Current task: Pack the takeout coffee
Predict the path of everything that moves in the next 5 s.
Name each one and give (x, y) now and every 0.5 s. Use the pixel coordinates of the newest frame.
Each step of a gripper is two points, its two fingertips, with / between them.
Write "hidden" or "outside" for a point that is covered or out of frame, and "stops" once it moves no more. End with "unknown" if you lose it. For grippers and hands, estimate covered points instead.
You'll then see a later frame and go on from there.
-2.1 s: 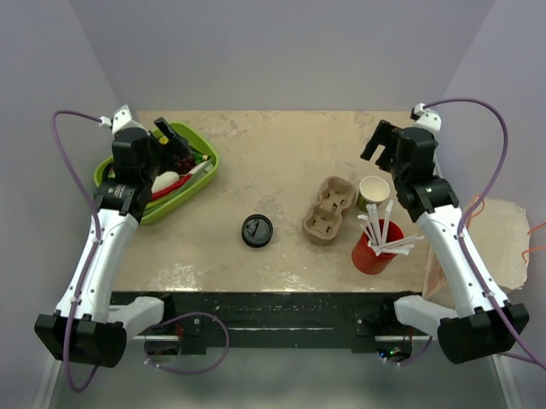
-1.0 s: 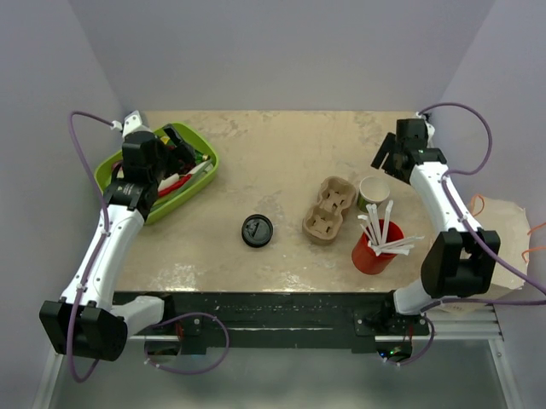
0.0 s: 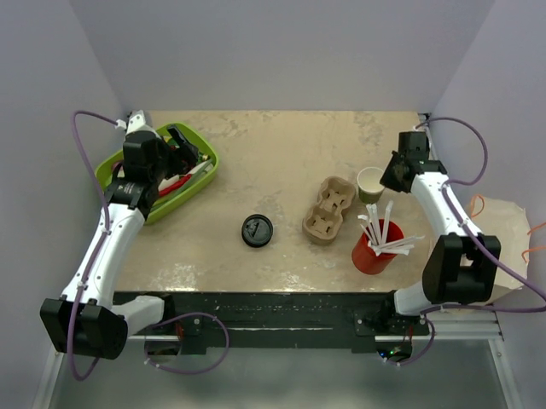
green paper cup: (371, 185) (332, 143) (285, 179) (277, 186) stops
black plastic lid: (257, 230) (257, 230) (257, 230) (257, 230) (257, 230) (258, 229) (259, 226) (259, 216) (258, 208) (259, 218) (265, 210)
robot's left gripper: (170, 163)/(196, 148) (181, 165)/(206, 152) (206, 201)/(227, 191) (226, 212)/(250, 208) (241, 218)/(251, 217) (244, 222)/(247, 222) (245, 222)/(245, 222) (247, 210)/(247, 210) (239, 204)/(239, 204) (245, 213)/(245, 213) (249, 217)/(249, 217)
robot's right gripper: (386, 185)/(387, 185) (349, 143)/(350, 143) (288, 174)/(288, 174) (290, 178)/(294, 177) (301, 158)/(319, 158) (308, 159)/(326, 159) (308, 159)/(326, 159) (296, 181)/(310, 166) (275, 222)/(269, 199) (276, 229)/(265, 212) (270, 227)/(265, 220)

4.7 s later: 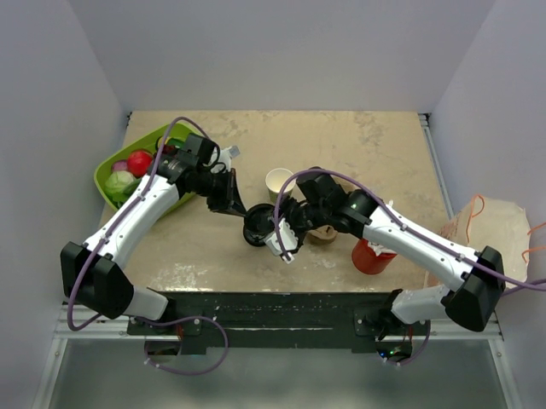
black plastic lid: (260, 219) (269, 204) (278, 189) (283, 178) (281, 179) (281, 180) (281, 179) (281, 176) (281, 171) (281, 154) (280, 158)
robot's left gripper: (247, 214)/(247, 214) (248, 218)/(251, 217) (214, 175)/(242, 168) (219, 159)/(247, 155) (231, 167)/(256, 165) (215, 182)/(242, 180) (212, 185)/(239, 183) (210, 186)/(238, 185) (212, 185)/(240, 184) (233, 172)/(254, 186) (255, 152)/(266, 184)
robot's right gripper: (276, 231)/(265, 216) (268, 224)/(266, 220) (263, 212)/(263, 206) (277, 166)/(279, 164) (282, 180)/(287, 167) (279, 197)/(279, 184) (280, 194)/(280, 184) (279, 190)/(279, 189) (277, 182)/(277, 182) (277, 158)/(277, 157) (281, 164)/(281, 164)

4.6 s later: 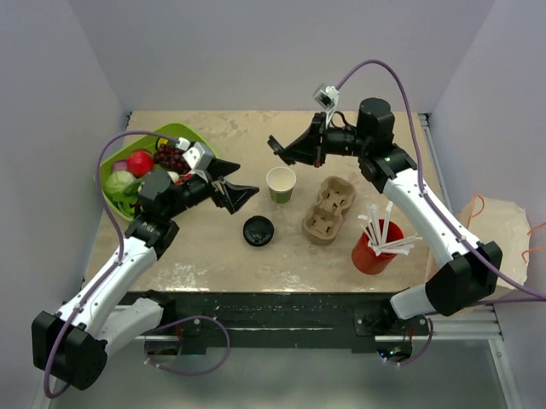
black plastic lid: (281, 150) (279, 161) (278, 173) (276, 182) (274, 178) (272, 173) (271, 174) (271, 174) (272, 175) (279, 171) (279, 174)
robot's left gripper: (240, 166)/(258, 187) (256, 147)/(265, 183) (274, 160)/(273, 193) (277, 184)/(277, 188) (281, 164)/(283, 167) (280, 173)/(281, 174) (278, 174)/(279, 174) (278, 175)/(279, 175) (272, 167)/(282, 173) (231, 164)/(255, 160) (247, 179)/(270, 174)
robot's right gripper: (280, 154)/(280, 154) (283, 169)/(283, 169) (278, 186)/(278, 185) (278, 187)/(277, 177) (289, 175)/(300, 148) (287, 169)/(295, 157) (283, 171)/(286, 164) stops

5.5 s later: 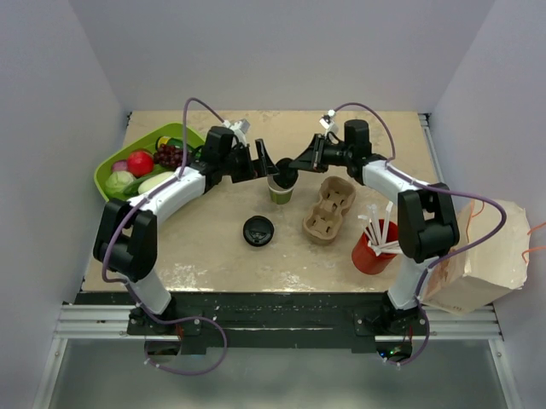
green paper cup: (281, 186) (280, 186) (279, 187) (278, 188) (276, 190) (277, 191) (277, 194) (277, 196) (277, 197) stops
black plastic lid: (285, 173) (284, 174) (284, 176) (280, 180) (277, 183) (277, 184) (277, 186) (277, 189) (277, 190) stops
robot's left gripper: (256, 176)/(278, 171) (259, 179)/(280, 174) (262, 182)/(282, 175) (264, 182)/(282, 174) (263, 184)/(280, 176) (265, 185)/(278, 179) (266, 182)/(272, 179) (258, 192)/(274, 185) (259, 196)/(275, 188) (259, 197)/(274, 190) (264, 197)/(269, 195)
robot's right gripper: (290, 166)/(291, 166) (291, 168)/(293, 169) (291, 170)/(295, 172) (288, 176)/(293, 177) (283, 176)/(289, 178) (283, 179)/(291, 181) (281, 181)/(289, 181) (281, 185)/(289, 185) (281, 183)/(293, 185) (282, 191)/(293, 193) (281, 195)/(287, 197)

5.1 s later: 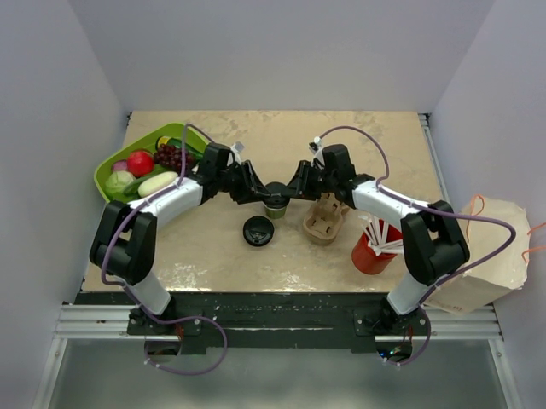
green paper cup: (276, 200) (272, 201) (270, 199) (270, 199) (269, 199) (265, 198) stops
black plastic lid: (276, 194) (272, 195) (270, 193) (270, 193) (269, 193) (264, 192) stops
robot's left gripper: (262, 199)/(271, 194) (254, 202)/(272, 193) (245, 198)/(264, 187) (247, 189)/(265, 180) (249, 193)/(264, 184) (253, 196)/(264, 190) (249, 199)/(258, 193) (249, 208)/(266, 198) (241, 199)/(260, 188) (247, 196)/(262, 188) (247, 196)/(260, 188)
robot's right gripper: (282, 195)/(287, 196) (277, 192)/(282, 192) (275, 190)/(285, 188) (274, 180)/(287, 182) (273, 192)/(286, 197) (270, 195)/(277, 198) (268, 189)/(272, 190) (264, 183)/(275, 181) (270, 169)/(285, 168) (269, 187)/(283, 189) (264, 192)/(277, 193)

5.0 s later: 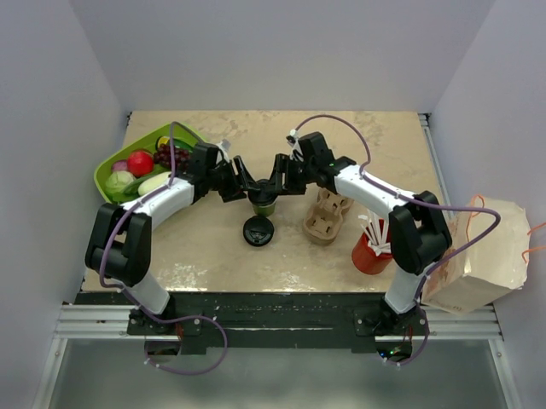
robot's left gripper: (247, 196)/(260, 188) (247, 200)/(260, 194) (246, 202)/(258, 196) (247, 205)/(260, 198) (245, 212)/(260, 203) (241, 198)/(259, 188) (238, 199)/(255, 189) (241, 199)/(255, 191) (243, 201)/(256, 193) stops
robot's right gripper: (264, 192)/(277, 194) (267, 196)/(269, 196) (264, 194)/(272, 195) (266, 198)/(273, 199) (263, 184)/(274, 182) (264, 176)/(279, 174) (262, 189)/(276, 189) (261, 193)/(268, 194) (263, 195)/(267, 196) (264, 198)/(271, 198) (265, 199)/(272, 200)

